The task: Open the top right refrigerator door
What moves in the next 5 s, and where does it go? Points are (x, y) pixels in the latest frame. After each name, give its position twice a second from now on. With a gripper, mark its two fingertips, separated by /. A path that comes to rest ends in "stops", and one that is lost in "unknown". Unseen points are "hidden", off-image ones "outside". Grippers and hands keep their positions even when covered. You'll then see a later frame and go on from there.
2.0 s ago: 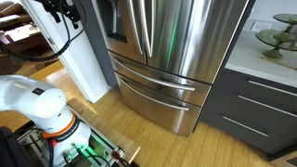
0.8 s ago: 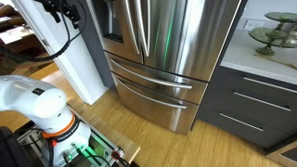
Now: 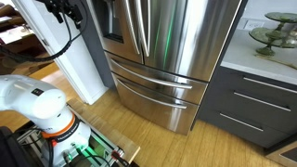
gripper: (79, 28)/(63, 23) (106, 23)/(89, 20) (125, 23)/(106, 20) (130, 26)/(111, 23) (141, 27)/(123, 24) (139, 22)/(121, 19) (144, 20)/(127, 18) (142, 17)/(125, 15) (141, 14)/(125, 13) (141, 14)/(133, 14) (139, 14)/(125, 12)

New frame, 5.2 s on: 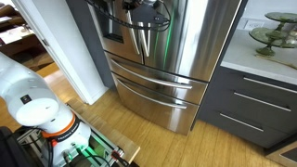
stainless steel refrigerator door: (183, 33) (183, 33) (183, 33) (183, 35) (182, 38) (181, 39) (182, 40) (183, 42) stops
gripper: (138, 14)/(125, 12) (138, 14)/(133, 13) (138, 14)/(133, 13) (136, 16)/(131, 16) (133, 24)/(128, 23) (134, 27)/(128, 27) (137, 31)/(120, 30) (143, 37)/(118, 34) (152, 44)/(126, 43) (164, 41)/(136, 42) (162, 23)/(128, 25)

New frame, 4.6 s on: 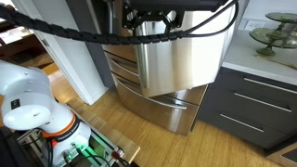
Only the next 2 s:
gripper: (164, 39)/(135, 40) (161, 17)/(125, 19) outside outside outside

